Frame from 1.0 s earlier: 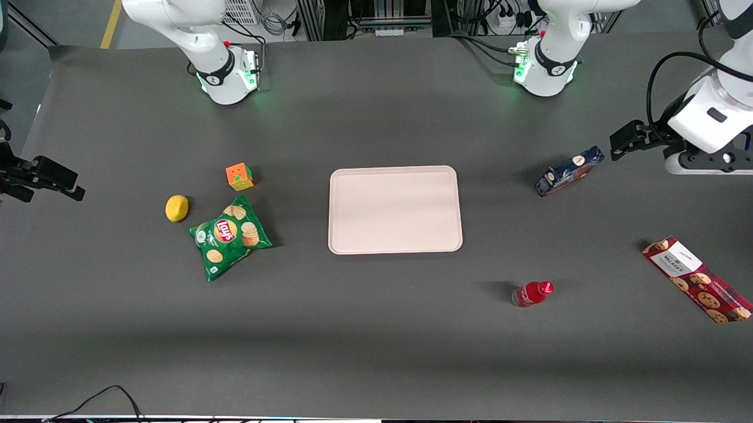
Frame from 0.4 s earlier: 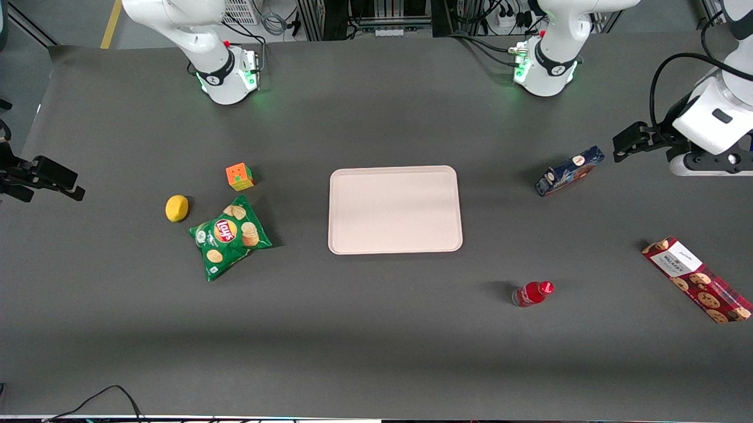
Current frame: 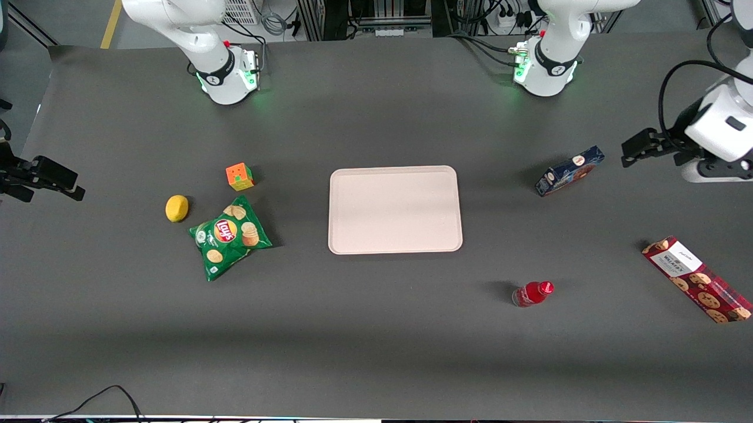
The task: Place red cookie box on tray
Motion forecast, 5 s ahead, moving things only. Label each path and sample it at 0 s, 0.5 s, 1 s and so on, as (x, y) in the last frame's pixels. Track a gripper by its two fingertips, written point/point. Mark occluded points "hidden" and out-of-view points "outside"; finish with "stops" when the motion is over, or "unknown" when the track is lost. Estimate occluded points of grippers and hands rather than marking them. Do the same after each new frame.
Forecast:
red cookie box: (698, 281) (698, 281) (698, 281) (698, 281) (698, 281) (698, 281) (698, 281) (699, 281) (701, 277) (666, 251) (570, 209)
gripper: (625, 163)/(673, 162) (663, 187)/(708, 180) (705, 216)/(745, 202) (709, 250)/(739, 231) (697, 266)/(725, 250) (697, 282)/(722, 266) (693, 288)/(719, 274) (695, 286)/(706, 280) (699, 284)/(709, 281) (672, 255)/(682, 255) (558, 214)/(570, 216)

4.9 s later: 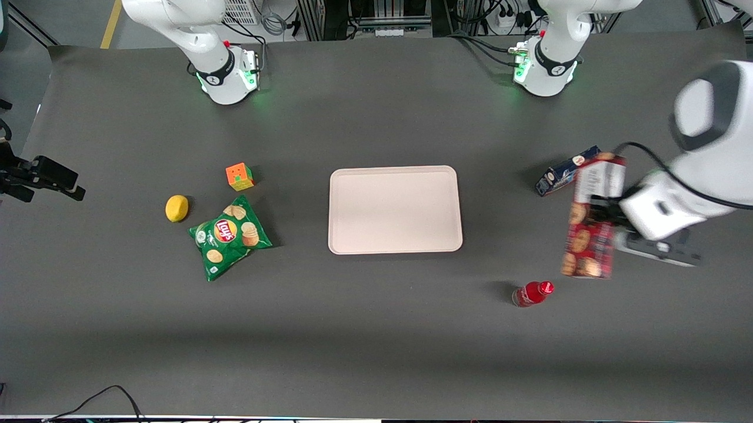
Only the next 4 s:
red cookie box: (594, 216) (481, 186) (450, 195) (451, 205) stops
gripper: (585, 221)/(597, 224) (471, 191)/(483, 192) (443, 197)/(453, 198) (447, 207)/(456, 207) (444, 209)/(453, 209) (441, 207)/(450, 206) (437, 211)/(460, 208) (443, 228)/(476, 222) (506, 231)/(546, 230)

